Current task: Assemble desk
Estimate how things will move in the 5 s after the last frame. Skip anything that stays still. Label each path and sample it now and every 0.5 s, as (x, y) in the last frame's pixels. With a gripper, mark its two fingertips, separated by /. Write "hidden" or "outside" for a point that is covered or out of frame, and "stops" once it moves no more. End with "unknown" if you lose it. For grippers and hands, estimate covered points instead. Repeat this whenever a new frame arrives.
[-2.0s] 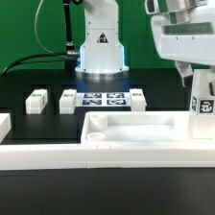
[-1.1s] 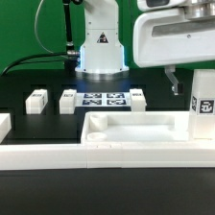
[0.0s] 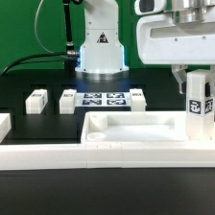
white tabletop: (146, 131) (146, 131) (146, 131) (146, 131) (146, 131) (147, 131) (147, 130) (147, 130) (146, 126) (145, 130) (144, 131)
gripper: (191, 92)/(207, 94) (197, 91)/(205, 94) (186, 90)/outside (181, 91)/outside (185, 91)/outside (193, 90)/(213, 90) (196, 89)/(210, 91) (202, 89)/(206, 93) (203, 88)/(204, 93) (205, 77)/(208, 85) (206, 54)/(210, 58)

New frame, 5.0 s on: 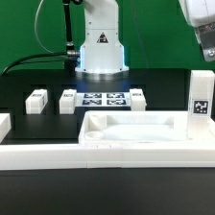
gripper: (206, 54)/(210, 58) (205, 54)/(212, 57) (202, 52)/outside (198, 54)/outside (168, 70)/(201, 68) (166, 73)/(201, 68) (127, 100)/(159, 95) (126, 99)/(156, 97) (125, 98)/(155, 97) (122, 95)/(152, 92) (126, 101)/(154, 99)

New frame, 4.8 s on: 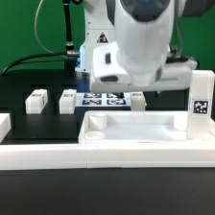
white table leg: (137, 101) (139, 101) (140, 101) (135, 88) (128, 71) (122, 69) (113, 66) (105, 64) (84, 68) (80, 75) (90, 83)
gripper: (123, 95)/(152, 93) (126, 104)/(154, 102) (133, 103)/(145, 103) (132, 100)/(144, 99) (117, 67)/(131, 65) (114, 70)/(129, 69) (101, 52)/(118, 50) (95, 52)/(113, 50) (75, 50)/(96, 49) (70, 54)/(90, 54) (81, 62)/(101, 61)

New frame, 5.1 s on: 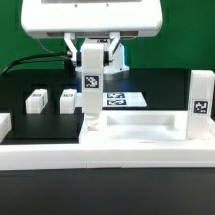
white table leg: (200, 107) (200, 107) (196, 107) (194, 106) (193, 105) (193, 105) (193, 105) (193, 105) (193, 105) (196, 106) (202, 107)
white tabletop: (144, 131) (144, 131) (141, 130) (139, 130) (137, 129) (137, 129) (137, 129) (137, 129) (137, 129) (140, 130) (145, 131)
white table leg: (92, 84) (97, 98) (93, 102) (91, 104) (90, 105) (89, 105) (89, 105) (89, 105) (88, 104) (89, 104) (92, 105)
gripper: (83, 64)/(102, 63) (87, 77)/(107, 77) (84, 83)/(103, 83) (83, 84)/(102, 84) (71, 83)/(114, 85) (71, 83)/(114, 85) (80, 76)/(123, 71) (65, 93)/(108, 90) (77, 92)/(96, 91) (79, 92)/(98, 91) (81, 93)/(98, 92)

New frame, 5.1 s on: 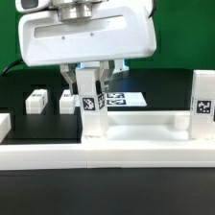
white table leg: (92, 105) (93, 105) (98, 106) stops
gripper: (81, 92)/(98, 92) (81, 92)/(90, 93) (96, 91)/(96, 93) (93, 89)/(110, 91) (87, 89)/(121, 90) (83, 88)/(125, 86) (89, 88)/(107, 88) (98, 88)/(107, 90) (103, 87)/(105, 90) (89, 87)/(114, 88) (80, 90)/(123, 86)

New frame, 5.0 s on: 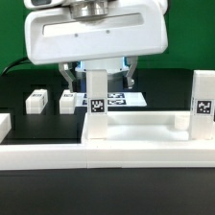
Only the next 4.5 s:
gripper: (80, 90)/(123, 86) (85, 88)/(113, 86) (88, 88)/(104, 89) (98, 86)/(100, 89) (93, 87)/(105, 90) (81, 88)/(115, 88) (84, 89)/(128, 86) (88, 88)/(108, 88) (90, 88)/(103, 89) (96, 87)/(98, 90)

